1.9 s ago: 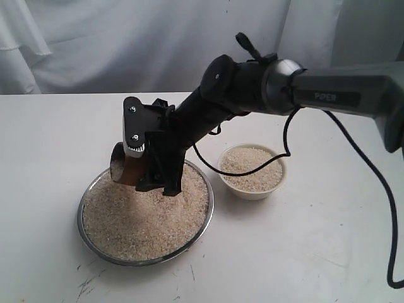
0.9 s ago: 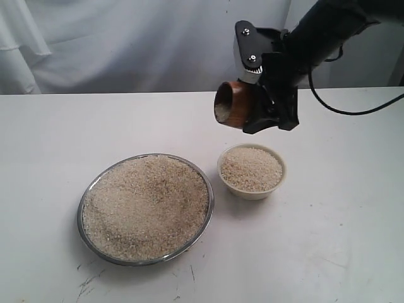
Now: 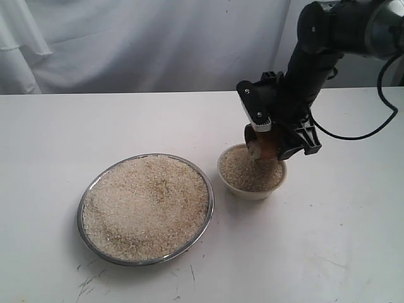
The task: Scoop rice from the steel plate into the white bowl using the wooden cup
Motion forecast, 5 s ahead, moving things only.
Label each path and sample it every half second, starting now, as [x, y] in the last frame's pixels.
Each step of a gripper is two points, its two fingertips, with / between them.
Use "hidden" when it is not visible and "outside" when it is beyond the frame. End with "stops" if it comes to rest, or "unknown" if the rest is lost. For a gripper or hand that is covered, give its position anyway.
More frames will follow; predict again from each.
wooden cup: [264, 141] [266, 142] [264, 139] [262, 135] [248, 124] [255, 122] [251, 78] [243, 30] [236, 33] [230, 39] [222, 66]
robot's right gripper: [281, 156]/[263, 123] [285, 151]/[261, 121] [283, 145]/[255, 117] [287, 137]/[256, 111] [260, 142]/[242, 104] [251, 138]/[249, 99] [234, 123]/[246, 91] [228, 49]/[254, 20] [220, 75]/[241, 44] [222, 57]/[250, 33] outside

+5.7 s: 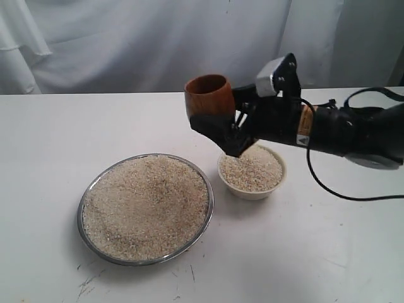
wooden cup: [210, 104] [226, 150] [242, 197] [249, 212] [251, 221] [251, 222] [251, 222] [251, 224] [266, 229] stops
robot's right gripper: [193, 120]/[216, 97] [231, 218]/[236, 177] [237, 230]/[239, 187] [244, 241]/[246, 199] [244, 248]/[246, 206] [245, 249]/[246, 207] [245, 251]/[245, 208] [245, 253]/[245, 209] [252, 261]/[249, 212] [254, 241]/[250, 190] [260, 58]/[266, 53]

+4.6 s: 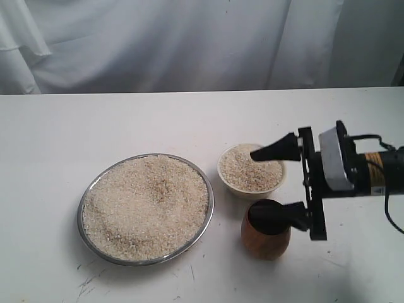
robot's right gripper: [252, 215]/[251, 163] [268, 42]/[270, 42] [303, 12]/[303, 12] [365, 3]/[365, 3] outside outside outside outside stops

